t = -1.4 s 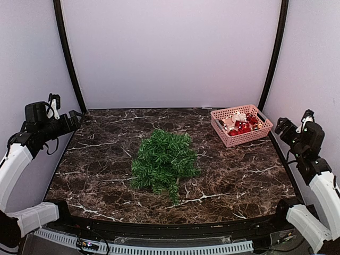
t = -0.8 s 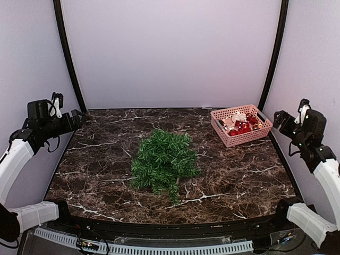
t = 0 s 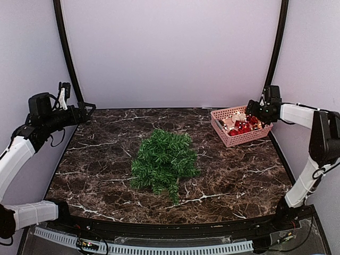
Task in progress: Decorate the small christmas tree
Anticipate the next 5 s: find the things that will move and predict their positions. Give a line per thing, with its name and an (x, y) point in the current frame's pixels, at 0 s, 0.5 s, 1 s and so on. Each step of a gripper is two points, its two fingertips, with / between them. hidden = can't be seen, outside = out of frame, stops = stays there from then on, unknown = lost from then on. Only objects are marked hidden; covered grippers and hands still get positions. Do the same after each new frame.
string of fairy lights: (242, 122) (243, 117) (245, 111) (247, 89) (250, 67) (253, 45) (253, 49) (244, 61) (223, 72) (214, 74) (208, 75)
robot's left gripper: (81, 110)/(95, 107) (82, 112)/(96, 109) (81, 112)/(96, 109) (79, 111)/(94, 108) (83, 109)/(96, 108) (125, 101)/(134, 106) (197, 105)/(210, 114) (214, 97)/(228, 107) (217, 105)/(231, 116) (220, 109)/(231, 118) (226, 112)/(229, 114)
robot's right gripper: (246, 109)/(261, 117) (240, 117)/(251, 122) (243, 118)/(243, 118) (252, 78)/(252, 79) (249, 54)/(249, 54) (264, 23)/(264, 23) (269, 26)/(269, 26) (255, 42)/(255, 42) (235, 47)/(235, 47) (224, 50)/(224, 50) (218, 55)/(218, 55)

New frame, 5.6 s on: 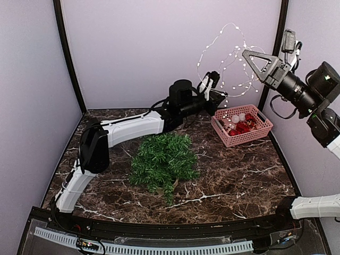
string of fairy lights: (232, 72) (237, 75) (228, 62) (212, 71) (186, 83) (187, 119) (191, 144) (195, 151) (185, 165) (177, 176) (175, 179)
robot's left gripper: (226, 95)/(227, 96) (223, 69)/(223, 69) (198, 33)/(199, 33) (144, 47)/(145, 47) (107, 70)/(107, 70) (108, 116)/(108, 117) (128, 146)/(128, 147) (133, 155)/(133, 156) (136, 156)/(136, 157) (140, 160)/(140, 160) (140, 160)/(140, 160)
robot's right gripper: (244, 53)/(244, 53) (253, 62)/(253, 62) (253, 64)/(253, 64) (239, 74)/(239, 74) (230, 87)/(230, 88) (243, 114)/(243, 114) (242, 142)/(242, 142) (237, 152)/(248, 158) (243, 128)/(257, 132) (183, 147)/(190, 137) (164, 158)/(166, 152)

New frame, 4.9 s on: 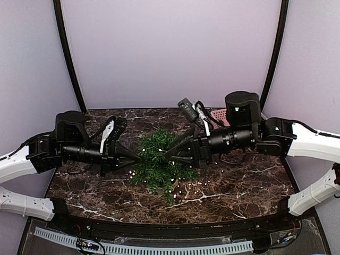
string of fairy lights: (175, 178) (173, 181) (162, 186) (152, 194) (149, 200) (149, 201) (151, 201) (153, 201) (152, 200) (150, 202) (151, 205)
robot's left gripper: (140, 160)/(140, 160) (136, 157)/(136, 161) (101, 153)/(110, 159) (81, 161)/(93, 157) (101, 170)/(115, 168) (119, 178)/(130, 179) (126, 178)/(129, 178) (122, 170)/(123, 170) (111, 166)/(111, 166) (121, 180)/(121, 180) (130, 179)/(130, 179)
robot's right gripper: (166, 157)/(170, 147) (156, 157)/(156, 157) (121, 174)/(121, 174) (103, 200)/(103, 200) (104, 216)/(104, 216) (105, 219)/(105, 218) (108, 220)/(108, 219) (117, 209)/(117, 209) (117, 198)/(117, 198) (121, 197)/(121, 197) (135, 215)/(140, 200)

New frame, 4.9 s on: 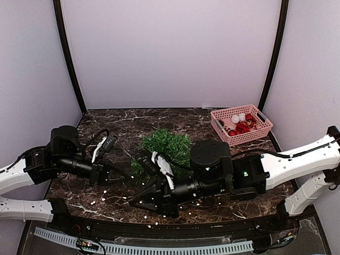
string of fairy lights: (151, 203) (150, 210) (149, 212) (150, 211) (152, 209) (154, 209) (160, 210) (161, 210) (163, 209) (164, 208) (167, 208)
robot's left gripper: (129, 178)/(129, 178) (129, 180)/(129, 181) (128, 181)/(128, 181) (127, 181)/(127, 182) (126, 182)/(126, 183) (121, 178)/(121, 185) (128, 182)/(130, 193) (136, 196)/(137, 205) (138, 197)/(138, 197) (136, 193)/(136, 193) (139, 188)/(139, 189)
robot's right gripper: (129, 205)/(131, 200) (158, 215)/(164, 195) (146, 202)/(155, 187) (138, 208)/(150, 195) (137, 201)/(143, 195) (139, 201)/(139, 201) (140, 207)/(141, 206) (144, 206)/(144, 206) (143, 208)/(147, 203) (151, 201)/(163, 188) (167, 206)/(180, 193)

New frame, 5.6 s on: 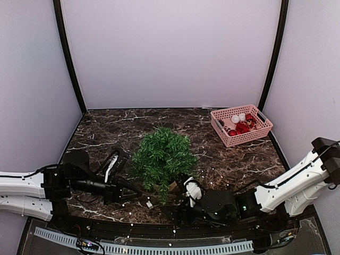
string of fairy lights: (170, 208) (170, 207) (167, 207) (168, 205) (169, 202) (168, 202) (168, 201) (165, 200) (164, 200) (165, 200) (169, 201)
robot's left gripper: (142, 193)/(142, 194) (140, 185)/(140, 185) (138, 182)/(138, 182) (134, 176)/(134, 176) (120, 168)/(120, 168) (119, 165)/(119, 164) (126, 158)/(127, 158) (122, 156)/(123, 156) (118, 156)/(118, 156) (124, 158)/(124, 158) (136, 160)/(137, 160)
robot's right gripper: (160, 208)/(175, 194) (146, 209)/(162, 193) (119, 213)/(133, 196) (118, 209)/(119, 208) (136, 197)/(136, 197) (138, 192)/(138, 192) (142, 189)/(142, 189) (137, 186)/(138, 186) (133, 186)/(134, 186) (136, 186)/(136, 186) (150, 185)/(150, 185)

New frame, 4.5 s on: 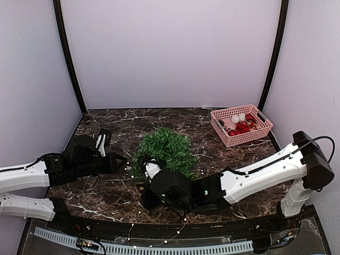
string of fairy lights: (165, 200) (169, 201) (173, 202) (174, 203) (173, 202) (174, 203) (175, 203) (177, 203) (181, 203) (185, 202) (186, 201)
robot's left gripper: (125, 159)/(125, 159) (137, 160)/(137, 160) (126, 162)/(129, 162) (118, 176)/(128, 175) (130, 185)/(137, 187) (134, 186)/(137, 186) (136, 186)/(136, 186) (134, 183)/(134, 183) stops
robot's right gripper: (137, 187)/(137, 187) (151, 185)/(151, 185) (152, 190)/(152, 190) (156, 185)/(156, 185) (161, 182)/(161, 181) (163, 181)/(163, 181) (167, 177)/(167, 177) (174, 178)/(174, 178) (172, 198)/(172, 197) (172, 208)/(172, 208) (184, 186)/(184, 186)

